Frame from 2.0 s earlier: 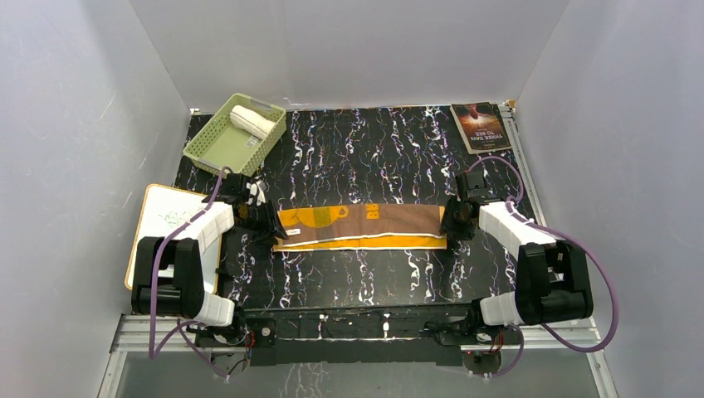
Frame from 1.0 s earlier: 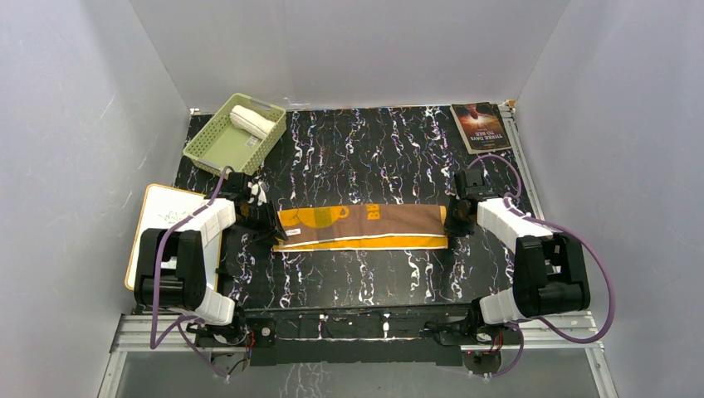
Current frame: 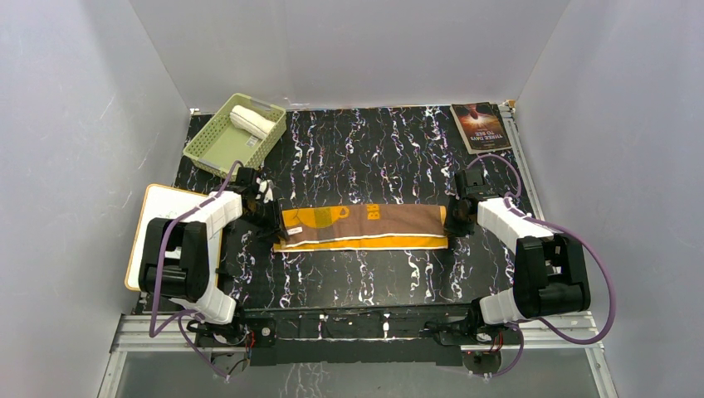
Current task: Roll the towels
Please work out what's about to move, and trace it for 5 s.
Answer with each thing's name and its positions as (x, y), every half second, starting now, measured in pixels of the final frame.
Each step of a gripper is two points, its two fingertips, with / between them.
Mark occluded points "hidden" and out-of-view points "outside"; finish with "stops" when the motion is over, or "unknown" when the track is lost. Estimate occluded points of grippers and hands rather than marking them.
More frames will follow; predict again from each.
brown and orange towel: (361, 227) (362, 228) (359, 229) (355, 232) (352, 235) (351, 238) (350, 240) (350, 240) (356, 223) (360, 207) (354, 205)
robot's left gripper: (280, 241)/(288, 238) (285, 243)/(287, 242) (273, 230)/(274, 230) (268, 233)/(269, 232) (267, 246)/(268, 245) (258, 252)/(259, 251) (250, 244)/(267, 234) (281, 227)/(282, 226) (284, 238)/(285, 237) (291, 206)/(292, 205) (267, 196)/(283, 188)
robot's right gripper: (447, 233)/(449, 234) (446, 233)/(449, 234) (447, 230)/(449, 231) (446, 232)/(448, 232) (435, 238)/(438, 238) (442, 243)/(444, 244) (438, 232)/(452, 237) (417, 216)/(419, 217) (424, 217)/(425, 217) (431, 179)/(433, 180) (431, 168)/(433, 168)

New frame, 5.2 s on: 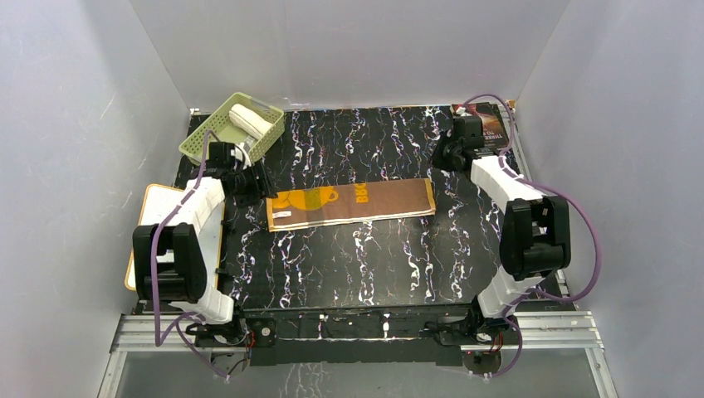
brown and orange towel: (351, 204) (351, 204) (350, 204) (339, 207) (318, 208) (322, 208) (333, 209) (337, 209) (339, 209) stops
robot's left gripper: (259, 202)/(276, 196) (264, 221)/(274, 214) (269, 220)/(279, 215) (268, 220)/(269, 220) (224, 207)/(226, 206) (291, 189)/(292, 190) (339, 198)/(340, 198) (345, 206)/(346, 206) (357, 205)/(359, 206) (365, 209)/(372, 210) (325, 163)/(337, 162)
robot's right gripper: (429, 163)/(431, 163) (419, 190)/(421, 190) (418, 187)/(420, 188) (419, 187)/(421, 187) (422, 194)/(424, 194) (422, 195)/(425, 196) (422, 195)/(425, 196) (421, 196)/(424, 197) (420, 199)/(423, 200) (419, 200)/(423, 202) (380, 200)/(388, 200)

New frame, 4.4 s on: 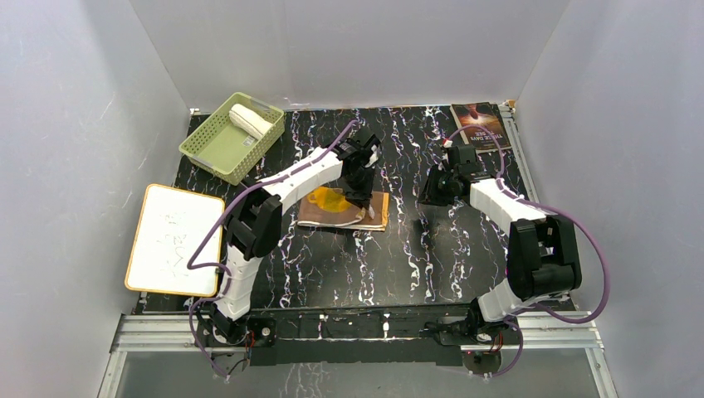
brown and orange towel: (343, 209) (343, 209) (343, 209) (343, 209) (344, 208) (345, 207) (349, 204) (354, 203) (357, 203) (346, 202) (327, 206)
robot's left gripper: (363, 208)/(369, 209) (338, 166)/(350, 165) (314, 196)/(325, 195) (309, 193)/(319, 193) (308, 194)/(318, 193) (304, 194)/(313, 194) (300, 196)/(310, 195) (298, 197)/(308, 197) (298, 198)/(308, 197) (226, 165)/(235, 157) (218, 162)/(227, 153)
robot's right gripper: (419, 200)/(423, 201) (386, 202)/(394, 202) (372, 209)/(384, 209) (373, 212)/(384, 212) (372, 211)/(380, 212) (377, 208)/(379, 208) (378, 193)/(380, 193) (395, 192)/(397, 192) (394, 193)/(396, 193) (305, 161)/(307, 160) (263, 184)/(265, 184)

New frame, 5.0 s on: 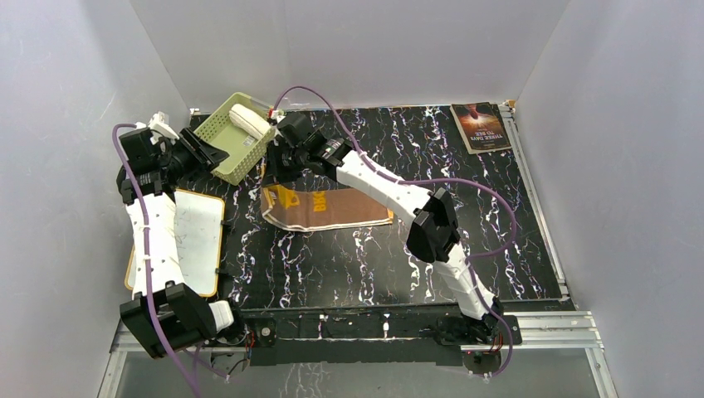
brown and orange towel: (326, 207) (335, 205) (343, 204) (349, 207) (352, 207) (355, 209) (356, 209) (356, 209) (359, 209) (366, 211) (369, 211)
robot's left gripper: (218, 162)/(227, 153) (223, 165)/(231, 156) (225, 168)/(232, 160) (227, 176)/(235, 167) (232, 177)/(239, 170) (272, 189)/(280, 184) (312, 195)/(319, 193) (326, 198)/(327, 198) (331, 215)/(332, 215) (364, 237)/(365, 237) (356, 207)/(359, 207)
robot's right gripper: (263, 184)/(265, 183) (302, 184)/(304, 184) (348, 191)/(350, 191) (377, 194)/(379, 194) (381, 202)/(382, 202) (392, 204)/(395, 204) (393, 194)/(400, 194) (380, 194)/(382, 194) (382, 193)/(383, 194) (370, 169)/(371, 169) (364, 187)/(365, 187)

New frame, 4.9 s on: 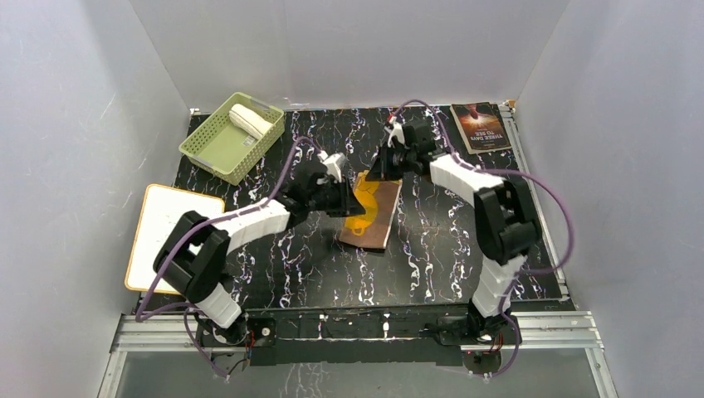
brown and orange towel: (370, 211) (368, 211) (366, 211) (363, 215) (359, 220) stops
robot's left gripper: (361, 210)/(365, 210) (359, 227)/(359, 227) (354, 239)/(355, 239) (344, 247)/(345, 247) (341, 251)/(342, 250) (340, 175)/(346, 175) (338, 185)/(346, 184) (341, 188)/(349, 188) (345, 191)/(348, 191) stops
robot's right gripper: (366, 179)/(367, 179) (363, 236)/(364, 236) (363, 239)/(364, 239) (375, 241)/(376, 241) (391, 244)/(393, 244) (382, 200)/(384, 200) (383, 204)/(384, 204) stops

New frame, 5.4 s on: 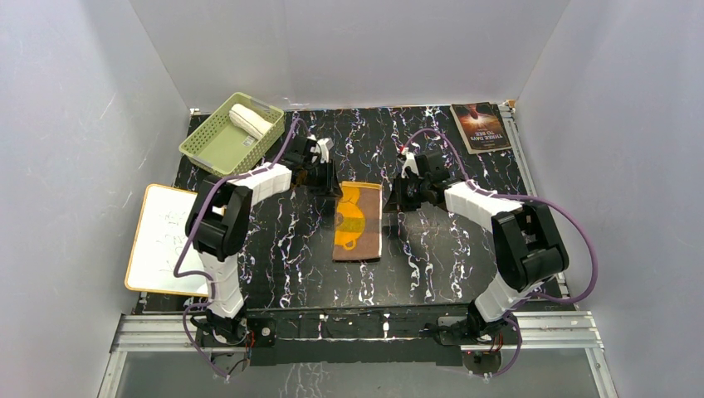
robot's left gripper: (336, 195)/(342, 194) (349, 203)/(350, 203) (348, 242)/(349, 242) (342, 255)/(343, 255) (334, 258)/(335, 258) (325, 217)/(333, 216) (299, 219)/(308, 216) (297, 222)/(306, 219) (297, 224)/(306, 221) (299, 224)/(304, 223) (305, 229)/(306, 229)
robot's right gripper: (384, 210)/(385, 210) (370, 243)/(371, 243) (365, 252)/(367, 252) (364, 256)/(365, 256) (365, 254)/(366, 254) (350, 225)/(376, 202) (366, 275)/(374, 242) (349, 265)/(359, 235) (356, 263)/(362, 247) (359, 257)/(359, 254) (353, 255)/(354, 254)

